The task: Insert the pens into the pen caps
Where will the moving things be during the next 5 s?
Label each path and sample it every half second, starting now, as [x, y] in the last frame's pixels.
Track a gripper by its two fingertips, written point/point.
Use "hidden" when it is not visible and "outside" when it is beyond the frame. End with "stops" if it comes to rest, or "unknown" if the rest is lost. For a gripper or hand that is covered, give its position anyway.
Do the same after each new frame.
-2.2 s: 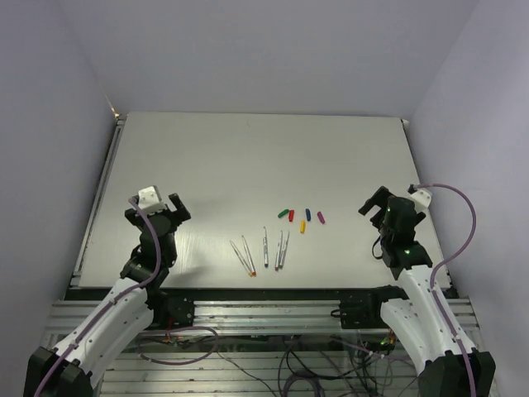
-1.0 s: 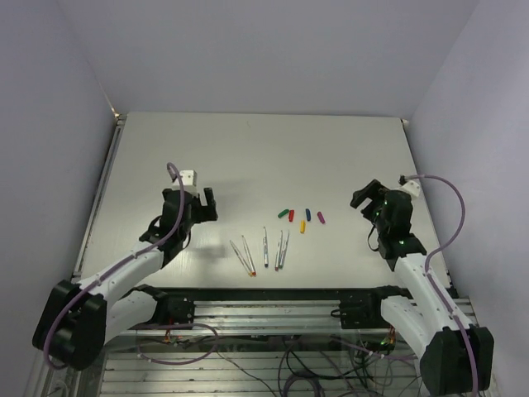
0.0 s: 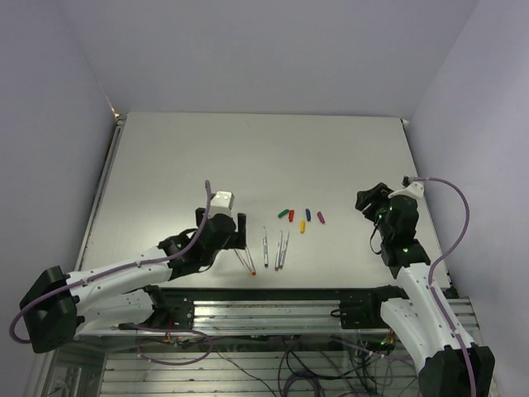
white pen with yellow end: [241, 258] [241, 258] [241, 258] [241, 258] [239, 259] [236, 261] [235, 260] [231, 259] [231, 259] [230, 246] [237, 230]
robot's left gripper: [219, 226]/[244, 230] [227, 246]/[248, 249] [226, 252]/[245, 253] [224, 255]/[243, 257] [225, 256]/[241, 259] [219, 267]/[235, 271] [227, 271]/[230, 271] [224, 267]/[237, 268] [229, 265]/[229, 265] [225, 249]/[225, 249] [233, 232]/[233, 232]
robot's right gripper: [360, 192]/[373, 199] [359, 195]/[373, 202] [354, 199]/[368, 206] [353, 200]/[367, 207] [352, 201]/[366, 207] [351, 201]/[366, 207] [350, 202]/[365, 208] [349, 203]/[364, 210] [349, 204]/[364, 210] [339, 213]/[348, 215] [307, 218]/[317, 218]

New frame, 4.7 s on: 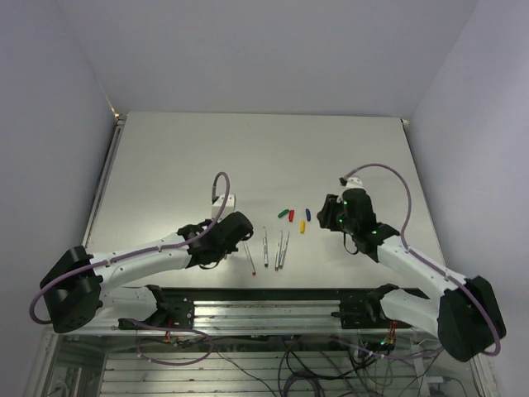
white pen with yellow end: [231, 237] [241, 225] [243, 225] [244, 224] [244, 225] [245, 224] [251, 221] [267, 214] [281, 208] [285, 211] [289, 211]
yellow pen cap: [303, 227] [303, 227] hidden hidden hidden hidden hidden hidden [317, 169] [308, 170] [305, 173]
robot's left gripper: [227, 239]/[227, 239] [242, 227]/[242, 227] [245, 225]/[245, 225] [245, 225]/[245, 225] [244, 227]/[244, 227] [243, 227]/[243, 227] [247, 221]/[247, 221] [264, 209]/[264, 209] [282, 212]/[282, 212] [286, 212]/[286, 212] [294, 212]/[294, 212]
robot's right gripper: [319, 215]/[329, 215] [300, 221]/[309, 220] [299, 221]/[307, 221] [299, 224]/[307, 223] [299, 224]/[305, 224] [302, 224]/[304, 224] [298, 196]/[299, 196] [308, 175]/[310, 174] [319, 168]/[320, 168] [306, 172]/[307, 172] [302, 176]/[303, 175]

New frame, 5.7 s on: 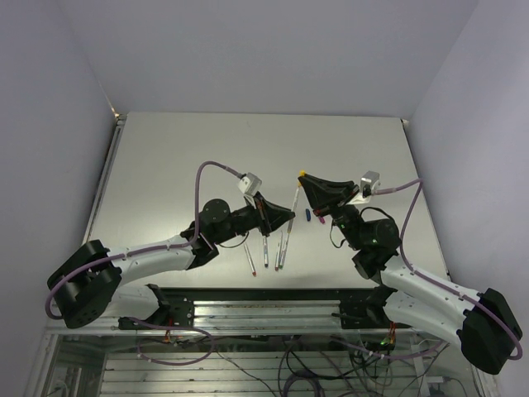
white pen with yellow end: [293, 210] [294, 210] [293, 210] [288, 213] [283, 212] [275, 210] [271, 207] [261, 203] [236, 199] [226, 203] hidden
yellow pen cap: [301, 178] [300, 179] [298, 182] [291, 189] [283, 191] [276, 190] [273, 186] [262, 182] [235, 178] hidden hidden
robot's left gripper: [293, 213]/[293, 213] [294, 213]/[294, 213] [293, 213]/[293, 213] [290, 215]/[290, 215] [283, 212]/[283, 212] [275, 210]/[275, 210] [271, 209]/[271, 209] [262, 203]/[262, 203] [236, 194]/[236, 194] [225, 206]/[225, 206] [221, 205]/[229, 205]
robot's right gripper: [302, 175]/[303, 174] [302, 176]/[303, 175] [301, 180]/[302, 179] [291, 186]/[292, 185] [283, 190]/[284, 189] [275, 190]/[276, 189] [272, 187]/[273, 186] [279, 165]/[305, 156] [305, 163]/[333, 164] [312, 172]/[339, 175] [313, 174]/[339, 178]

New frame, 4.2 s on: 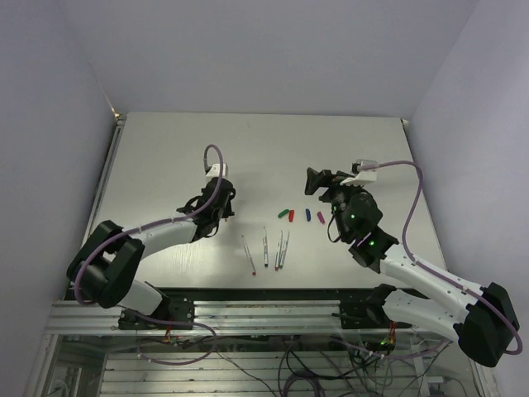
white pen with red end: [249, 256] [249, 256] [249, 256] [249, 256] [249, 256] [249, 256] [249, 256] [249, 257] [247, 257] [250, 249] [251, 236]
robot's left gripper: [227, 203]/[227, 203] [223, 204]/[227, 204] [219, 205]/[232, 205] [217, 198]/[232, 198] [240, 220]/[255, 222] [244, 245]/[259, 249] [242, 251]/[256, 254] [240, 255]/[250, 257] [245, 257]/[245, 257] [249, 247]/[249, 247] [251, 235]/[251, 235]
robot's right gripper: [310, 168]/[337, 170] [313, 173]/[339, 177] [313, 174]/[339, 178] [316, 175]/[340, 179] [323, 182]/[346, 188] [327, 187]/[349, 193] [324, 189]/[346, 195] [322, 190]/[344, 196] [322, 192]/[342, 198] [311, 203]/[322, 204] [296, 210]/[305, 210]

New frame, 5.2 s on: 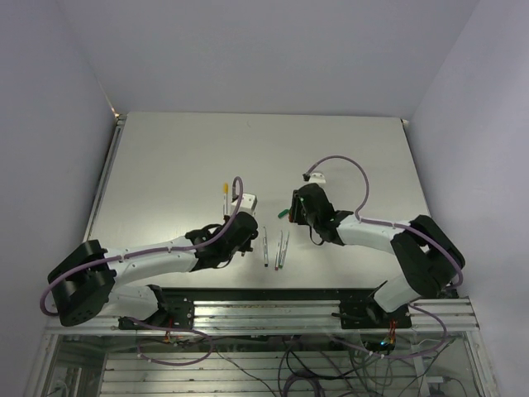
white pen with red end: [250, 233] [249, 231] [250, 230] [250, 231] [251, 231] [251, 231] [257, 227] [277, 219] [293, 214] [297, 213] [298, 213]
red pen cap: [291, 216] hidden hidden hidden hidden hidden hidden [308, 184] [309, 186] [312, 179] [309, 179]
robot's left gripper: [249, 234]/[249, 234] [249, 232]/[249, 232] [249, 232]/[249, 232] [250, 232]/[250, 232] [250, 232]/[250, 232] [250, 232]/[250, 232] [256, 228]/[256, 228] [278, 221]/[278, 221] [293, 216]/[293, 216] [297, 215]/[297, 215] [299, 214]/[299, 214]
robot's right gripper: [290, 211]/[299, 211] [287, 210]/[296, 210] [290, 214]/[298, 214] [290, 212]/[298, 212] [290, 208]/[296, 208] [293, 208]/[295, 208] [296, 195]/[298, 195] [307, 175]/[309, 175] [312, 177]/[314, 176] [314, 171]/[316, 171] [311, 172]/[313, 171]

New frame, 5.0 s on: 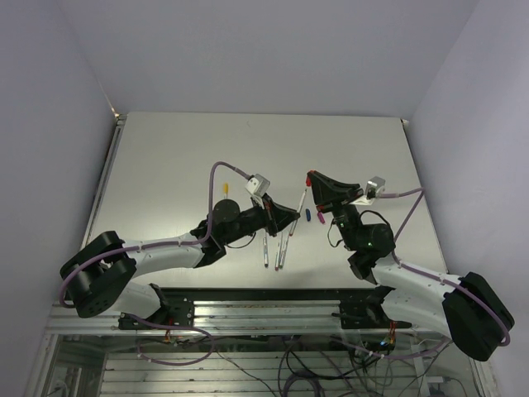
white pen with red end: [298, 213] [299, 212] [299, 211] [297, 211] [293, 209] [284, 209] [278, 206] [271, 200] [258, 194] [236, 203] [235, 201]
red pen cap: [309, 179] [308, 180] [306, 184] [303, 188] [296, 189] [289, 189] [282, 186] [274, 180] [260, 174] hidden hidden
robot's left gripper: [299, 214]/[299, 214] [299, 214]/[299, 214] [299, 213]/[299, 213] [298, 211]/[298, 211] [294, 208]/[294, 208] [285, 206]/[285, 206] [279, 204]/[279, 204] [274, 192]/[274, 192] [259, 192]/[259, 192] [237, 200]/[237, 200] [234, 197]/[235, 197]
robot's right gripper: [311, 171]/[313, 171] [310, 173]/[311, 173] [308, 177]/[309, 176] [307, 179]/[308, 179] [297, 182]/[298, 182] [290, 184]/[292, 184] [284, 184]/[285, 183] [275, 176]/[281, 173] [291, 162]/[308, 158] [297, 177]/[315, 175] [300, 185]/[317, 183]

